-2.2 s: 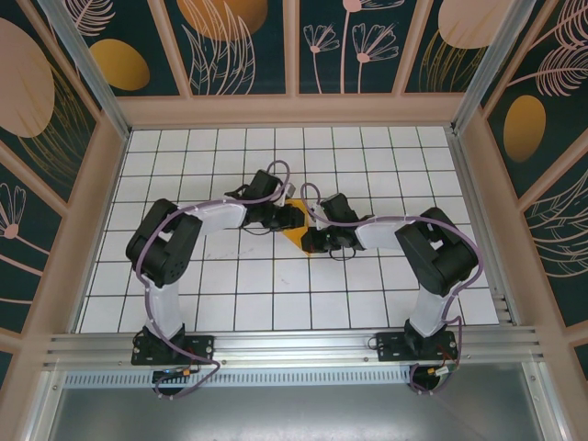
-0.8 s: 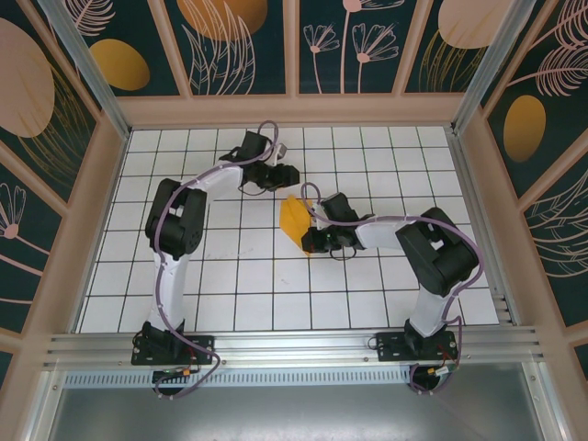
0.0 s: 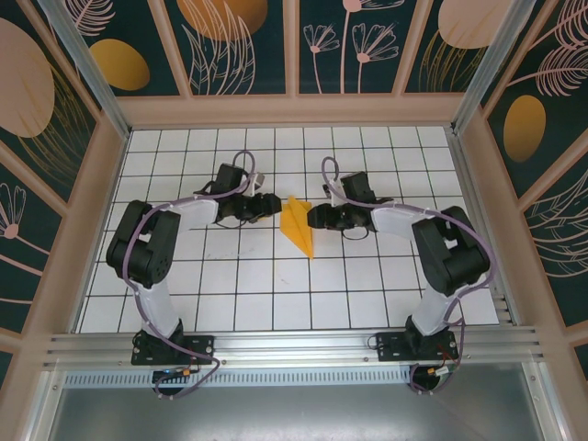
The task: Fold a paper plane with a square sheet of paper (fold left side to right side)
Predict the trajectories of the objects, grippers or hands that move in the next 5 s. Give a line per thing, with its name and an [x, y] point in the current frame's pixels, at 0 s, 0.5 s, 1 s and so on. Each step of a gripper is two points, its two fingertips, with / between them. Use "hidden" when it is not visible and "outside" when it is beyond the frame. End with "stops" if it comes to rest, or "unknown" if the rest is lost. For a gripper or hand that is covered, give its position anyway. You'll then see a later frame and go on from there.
orange folded paper: [298, 224] [298, 225] [299, 225] [300, 224] [299, 220] [297, 219] [299, 214] [305, 193] [312, 180] [316, 177] [317, 173]
robot's left gripper: [272, 213]/[282, 209] [285, 213]/[296, 208] [298, 208]/[305, 205] [300, 205]/[302, 204] [300, 200]/[302, 199] [300, 201]/[303, 199] [301, 201]/[301, 201] [303, 169]/[303, 169] [311, 160]/[311, 160] [310, 166]/[311, 166] [263, 152]/[279, 152]
robot's right gripper: [307, 221]/[318, 221] [313, 223]/[318, 223] [314, 223]/[319, 223] [318, 211]/[330, 211] [303, 230]/[318, 226] [305, 230]/[317, 226] [309, 228]/[332, 225] [326, 207]/[338, 210] [323, 200]/[327, 201] [322, 199]/[322, 200] [323, 186]/[324, 186]

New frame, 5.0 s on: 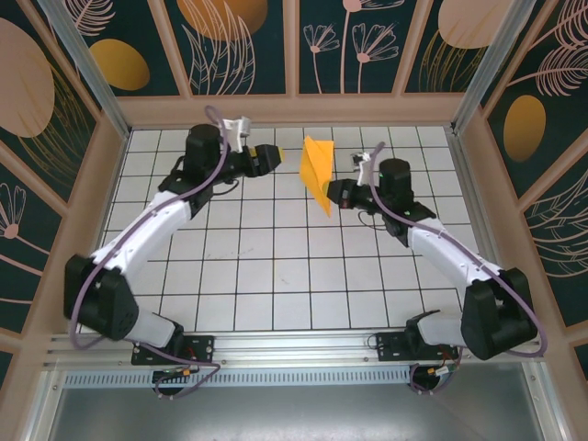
orange folded paper: [318, 172] [309, 192] [304, 213] [303, 220] [304, 220] [306, 221] [309, 225] [311, 228] [308, 229] [303, 231] [303, 233]
robot's left gripper: [268, 154]/[282, 153] [194, 161]/[220, 154] [185, 164]/[213, 157] [202, 171]/[227, 164] [266, 211]/[283, 206] [291, 210]/[297, 208] [299, 214]/[299, 214] [302, 215]/[303, 215] [281, 209]/[291, 208] [285, 219]/[294, 220] [290, 245]/[297, 245]
robot's right gripper: [324, 187]/[325, 187] [311, 199]/[314, 199] [308, 223]/[312, 220] [290, 238]/[315, 223] [326, 210]/[351, 211] [337, 217]/[351, 222] [325, 213]/[337, 214] [319, 213]/[325, 213] [319, 214]/[320, 215] [313, 212]/[314, 213] [315, 217]/[316, 217]

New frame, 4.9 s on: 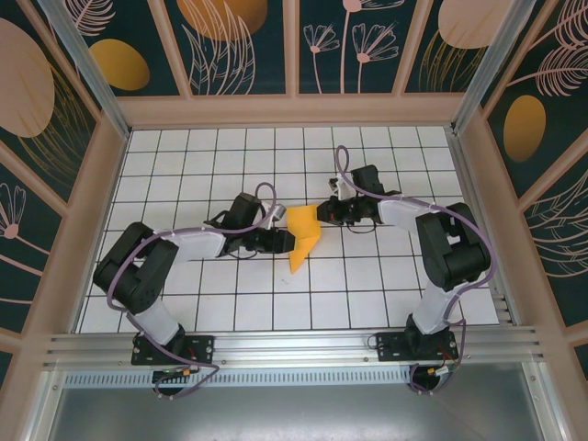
robot's right gripper: [315, 217]/[316, 217] [313, 219]/[317, 220] [330, 217]/[338, 221] [320, 242]/[325, 244] [311, 234]/[317, 237] [307, 233]/[314, 235] [306, 231]/[313, 235] [320, 239]/[331, 244] [306, 246]/[315, 253] [304, 250]/[311, 255] [308, 248]/[317, 254]

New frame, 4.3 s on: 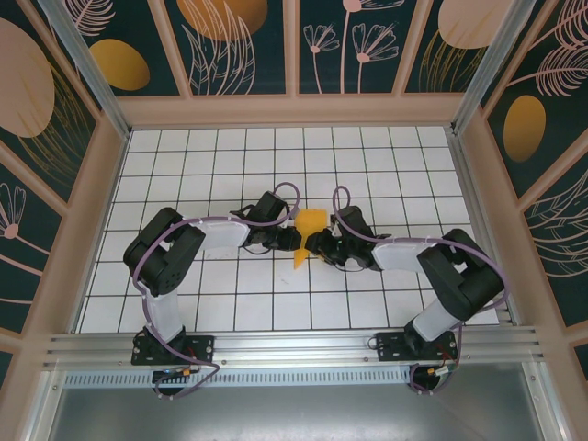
robot's right gripper: [306, 246]/[313, 252] [307, 249]/[316, 255] [305, 249]/[313, 254] [302, 250]/[305, 252] [303, 250]/[303, 250] [303, 252]/[303, 252] [304, 239]/[315, 244] [331, 240]/[334, 242] [321, 237]/[324, 239] [307, 231]/[313, 234] [305, 231]/[312, 236]

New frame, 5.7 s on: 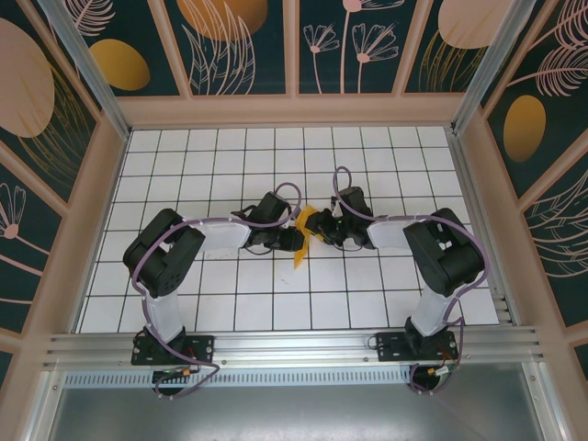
robot's right gripper: [305, 226]/[312, 232] [306, 226]/[313, 231] [308, 230]/[314, 235] [308, 228]/[314, 235] [310, 226]/[318, 233] [334, 236]/[338, 238] [320, 243]/[323, 245] [313, 239]/[317, 241] [309, 235]/[313, 238] stops

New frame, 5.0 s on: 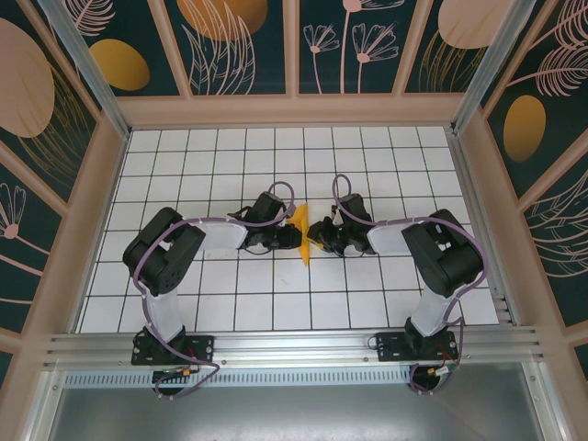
robot's left gripper: [296, 241]/[300, 241] [291, 238]/[297, 238] [285, 236]/[291, 236] [282, 233]/[292, 231] [286, 236]/[293, 235] stops

